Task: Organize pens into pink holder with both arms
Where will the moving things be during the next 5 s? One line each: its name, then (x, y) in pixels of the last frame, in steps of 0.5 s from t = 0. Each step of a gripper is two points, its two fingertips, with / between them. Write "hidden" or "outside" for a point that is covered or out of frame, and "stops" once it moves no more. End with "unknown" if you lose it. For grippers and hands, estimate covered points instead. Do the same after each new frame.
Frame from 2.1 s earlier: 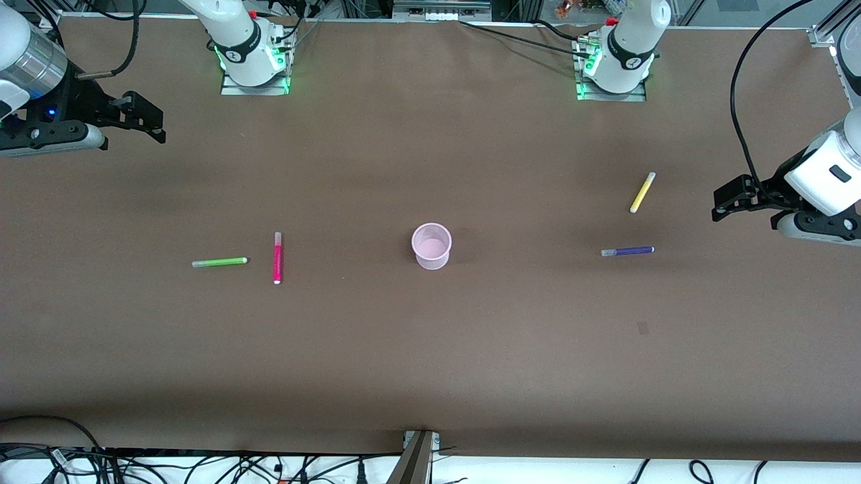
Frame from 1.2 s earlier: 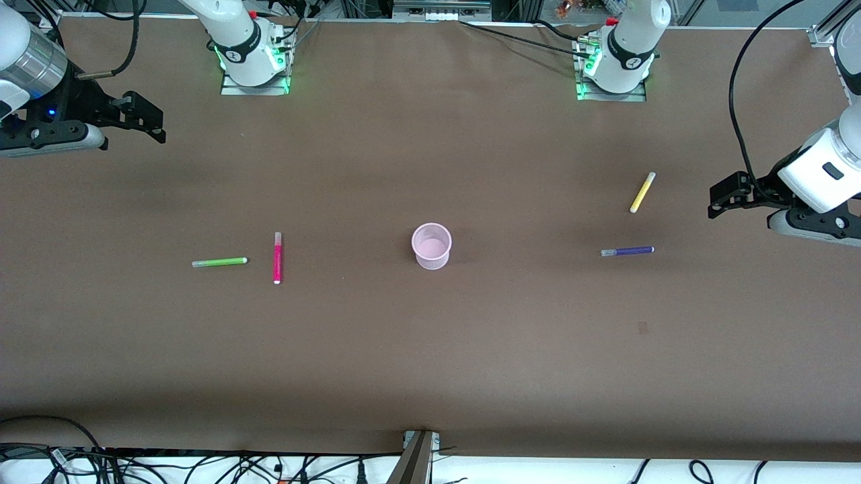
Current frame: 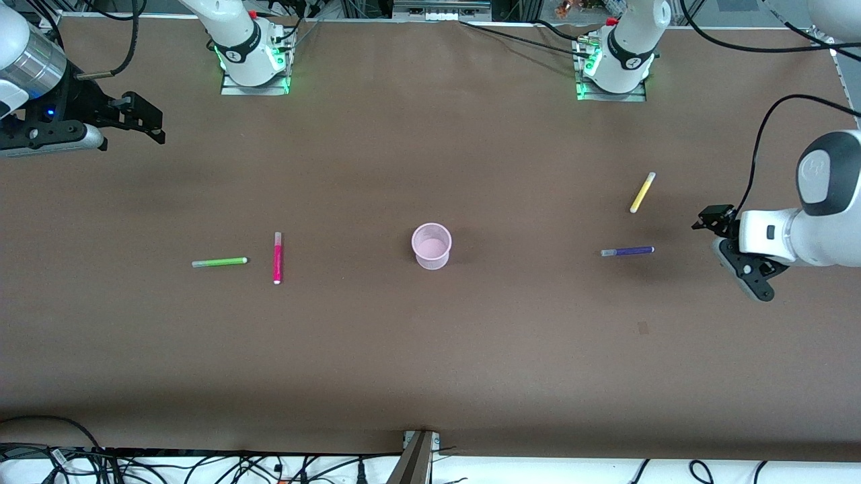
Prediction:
robot's left gripper: (696, 227)/(722, 260) (668, 232)/(689, 265) (648, 235)/(667, 266) (646, 237)/(664, 268) (642, 236)/(658, 267) (646, 236)/(660, 266) (644, 238)/(657, 264) (642, 235)/(655, 260) (641, 236)/(653, 259) (644, 241)/(651, 255) (648, 245)/(651, 251)
robot's right gripper: (108, 146)/(161, 140) (107, 149)/(160, 143) (106, 151)/(159, 145) (105, 152)/(158, 147) (104, 153)/(157, 148) (112, 161)/(164, 155) (124, 170)/(174, 165) (152, 195)/(197, 189) (206, 230)/(245, 223) (231, 250)/(267, 244) (255, 260)/(286, 254)

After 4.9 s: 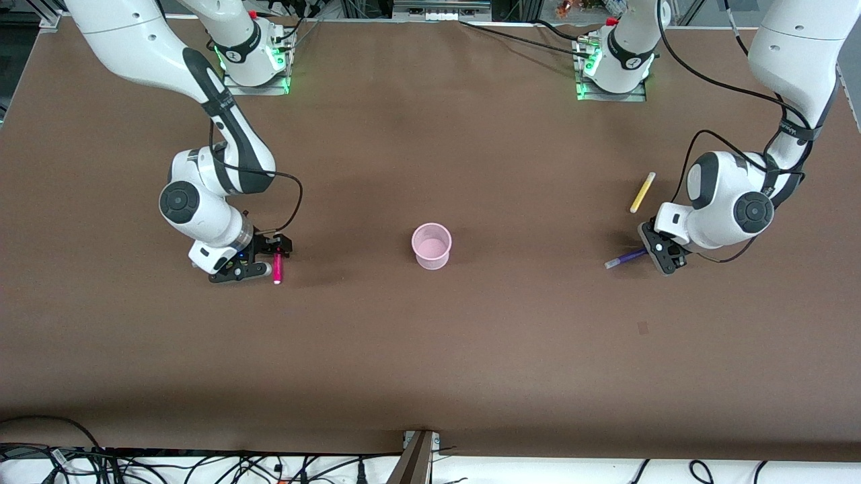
purple pen: (630, 257) (636, 256) (616, 241) (554, 237) (487, 229) (453, 229) (444, 231) (438, 231) (437, 232) (437, 236) (437, 239)
pink pen: (277, 258) (277, 258) (276, 261) (263, 258) (242, 239) (216, 217) (215, 209) stops
robot's left gripper: (647, 245)/(650, 251) (657, 243)/(661, 250) (645, 218)/(650, 224) (578, 204)/(584, 210) (507, 194)/(514, 199) (474, 193)/(480, 197) (462, 200)/(468, 204) (453, 198)/(459, 202) (456, 201)/(462, 205) (452, 205)/(458, 209) (444, 202)/(465, 216)
robot's right gripper: (253, 259)/(285, 254) (263, 263)/(288, 258) (272, 264)/(278, 263) (263, 265)/(270, 264) (239, 244)/(247, 243) (213, 224)/(222, 222) (210, 215)/(219, 213) (217, 216)/(226, 213) stops

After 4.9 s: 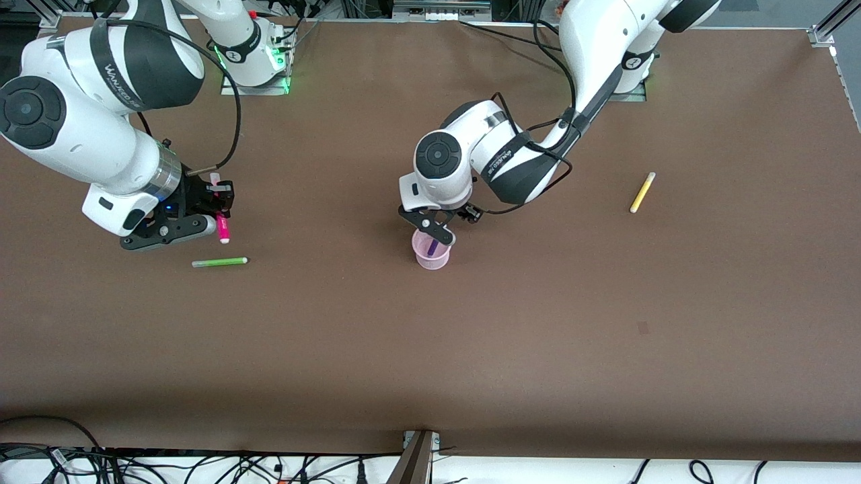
pink pen: (219, 208) (219, 208) (228, 210) (308, 234) (354, 244) (387, 250) (419, 255) (430, 253) stops
robot's left gripper: (445, 203)/(464, 214) (457, 221)/(495, 239) (559, 243)/(611, 253) (656, 247)/(714, 251) (670, 233)/(724, 239) (689, 221)/(742, 226) (713, 212)/(762, 220) (707, 209)/(756, 219) (700, 208)/(749, 219) (696, 198)/(747, 210) (694, 190)/(745, 203)
robot's right gripper: (217, 215)/(226, 213) (217, 215)/(226, 213) (220, 215)/(229, 213) (299, 245)/(307, 242) (378, 241)/(386, 239) (429, 246)/(436, 243) (429, 262)/(436, 259) (430, 264)/(437, 261) (419, 267)/(448, 254) (399, 254)/(436, 239) (324, 237)/(367, 227)

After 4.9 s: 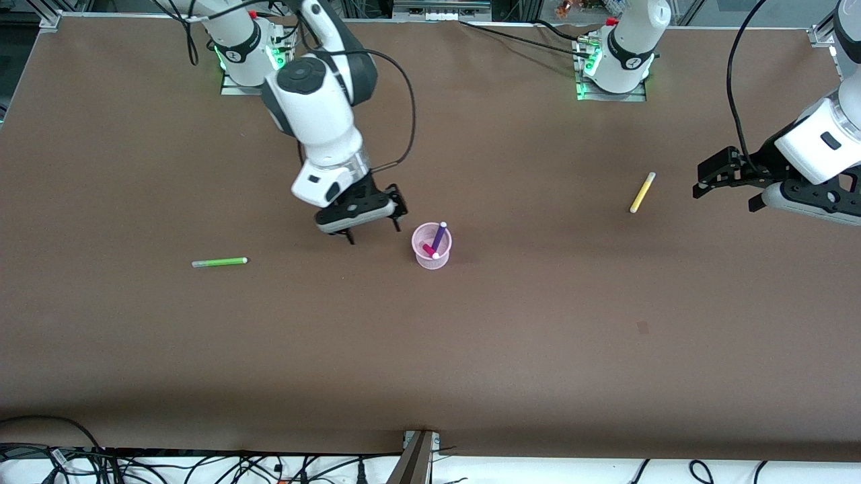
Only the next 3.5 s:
robot's left gripper: (695, 193)/(746, 205) (700, 186)/(752, 197) (712, 179)/(767, 189) stops
robot's right gripper: (352, 241)/(394, 229) (238, 218)/(285, 211) (166, 194)/(215, 187) (138, 185)/(185, 176) (112, 174)/(163, 163) (104, 177)/(155, 168) (93, 167)/(145, 157) (96, 167)/(148, 157)

